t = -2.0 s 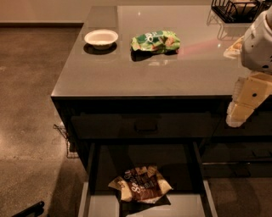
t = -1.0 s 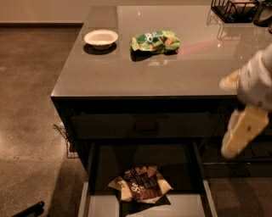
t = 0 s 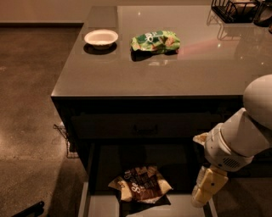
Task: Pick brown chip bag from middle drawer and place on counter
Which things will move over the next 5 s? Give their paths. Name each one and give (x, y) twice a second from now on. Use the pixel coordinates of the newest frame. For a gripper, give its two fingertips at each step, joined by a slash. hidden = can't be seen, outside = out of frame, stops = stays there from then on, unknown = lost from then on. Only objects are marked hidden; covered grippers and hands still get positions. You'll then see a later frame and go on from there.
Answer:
robot gripper: (196, 204)/(194, 139) (188, 209)/(190, 149) (173, 208)/(179, 156) (160, 201)/(170, 158) (153, 197)/(163, 155) (146, 194)/(155, 154) (140, 196)/(146, 157) (136, 197)/(140, 160) (133, 200)/(135, 163) (130, 204)/(131, 168) (125, 206)/(125, 175)

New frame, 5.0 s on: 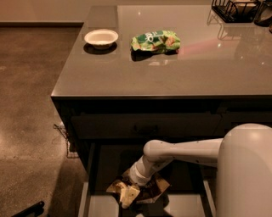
brown chip bag: (139, 186) (139, 184) (142, 181) (155, 175) (163, 170) (168, 165) (177, 151) (191, 133) (196, 127) (196, 107) (197, 78)
robot gripper: (125, 206)/(125, 175) (122, 197)/(124, 181) (129, 183)/(130, 176) (143, 174)/(145, 167) (151, 167)/(153, 160) (156, 161)/(158, 155) (167, 148)/(169, 141) (179, 127)/(182, 119) (184, 120)/(187, 111) (183, 99)/(186, 90) (183, 66)/(185, 56)

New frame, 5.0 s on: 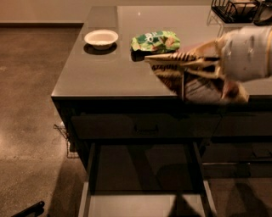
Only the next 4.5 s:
brown chip bag: (197, 78) (185, 51) (171, 41) (156, 43) (148, 48) (144, 54) (146, 62) stops
robot gripper: (183, 66)/(185, 56) (170, 39)/(174, 27) (158, 29)/(160, 17) (144, 32)/(146, 21) (135, 38)/(137, 27) (133, 47)/(131, 23) (139, 65)/(129, 0) (143, 66)/(133, 0) (154, 62)/(148, 0) (165, 58)/(161, 0)

